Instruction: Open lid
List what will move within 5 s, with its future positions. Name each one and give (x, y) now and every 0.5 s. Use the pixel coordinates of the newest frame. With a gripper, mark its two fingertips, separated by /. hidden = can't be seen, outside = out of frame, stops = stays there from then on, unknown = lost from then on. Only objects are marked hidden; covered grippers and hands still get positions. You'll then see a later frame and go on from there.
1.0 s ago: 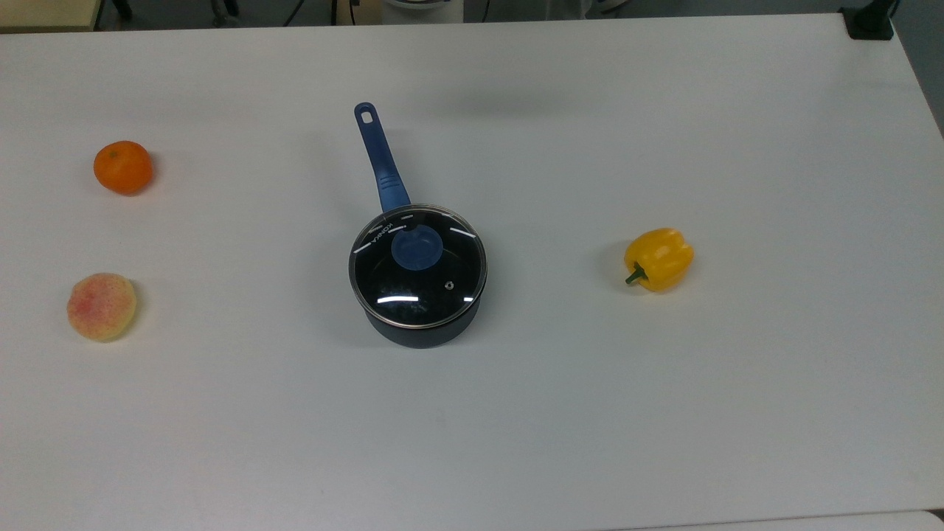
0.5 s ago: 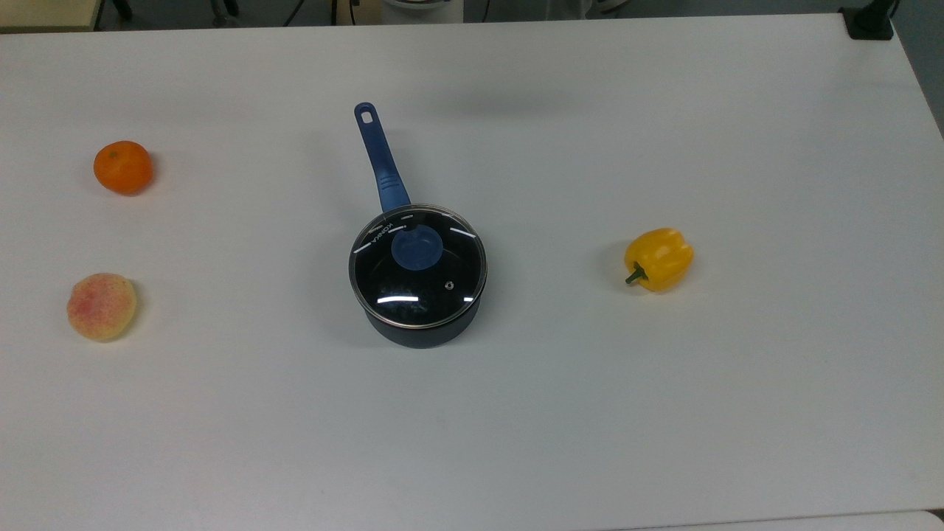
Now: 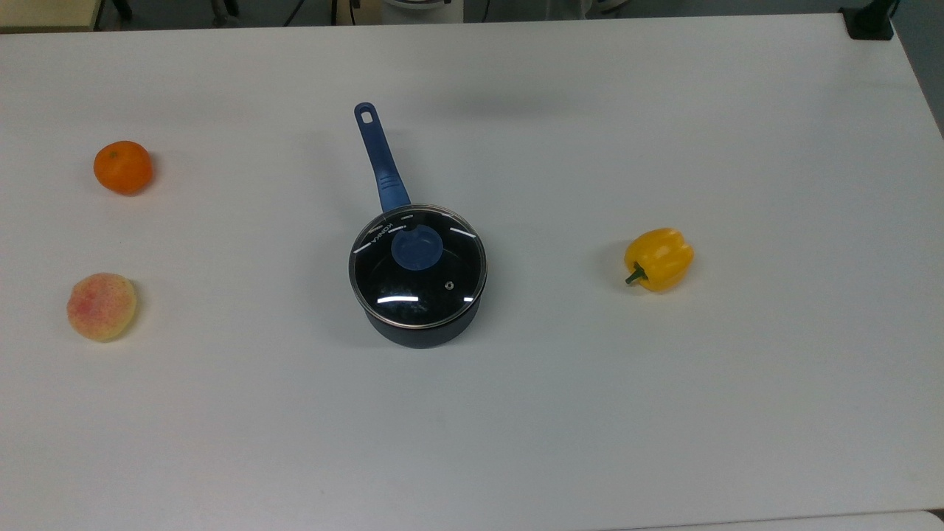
glass lid with blue knob: (417, 265) (417, 265) (417, 265) (417, 265) (417, 265) (417, 266) (416, 267) (409, 260) (384, 205) (360, 117) (362, 33)
gripper: (359, 4)/(441, 0) (360, 65)/(443, 61) (371, 149)/(451, 145) (396, 220)/(471, 214) (389, 246)/(462, 240) (385, 259)/(448, 254) (392, 261)/(441, 258) (383, 252)/(434, 249) (358, 197)/(412, 196) (327, 103)/(382, 105) (334, 13)/(384, 15)

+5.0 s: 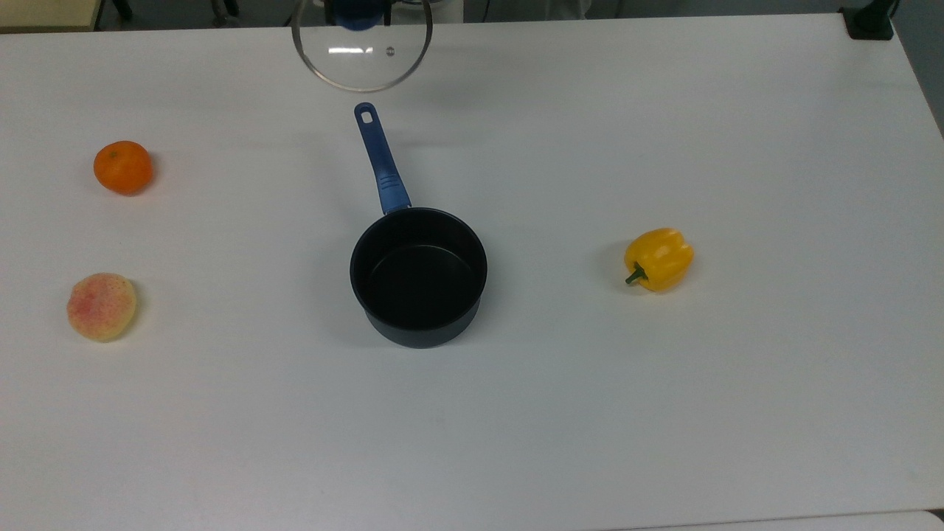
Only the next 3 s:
glass lid with blue knob: (361, 32) (374, 37) (390, 85) (403, 122) stops
gripper: (333, 16)/(383, 18) (350, 27)/(394, 27) (367, 83)/(408, 81) (382, 110)/(423, 108) (382, 111)/(424, 108) (377, 94)/(437, 90) (401, 51)/(468, 46)

